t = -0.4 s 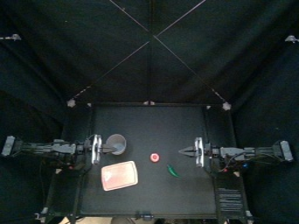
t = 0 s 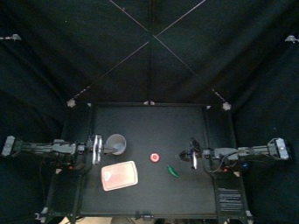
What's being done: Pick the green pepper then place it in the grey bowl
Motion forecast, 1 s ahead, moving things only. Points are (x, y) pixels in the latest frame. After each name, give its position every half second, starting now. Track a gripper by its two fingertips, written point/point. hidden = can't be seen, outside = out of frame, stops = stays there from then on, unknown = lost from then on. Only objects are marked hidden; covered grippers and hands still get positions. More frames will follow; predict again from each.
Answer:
right gripper: (175, 157)/(175, 157) (172, 168)/(172, 168) (176, 176)/(167, 166)

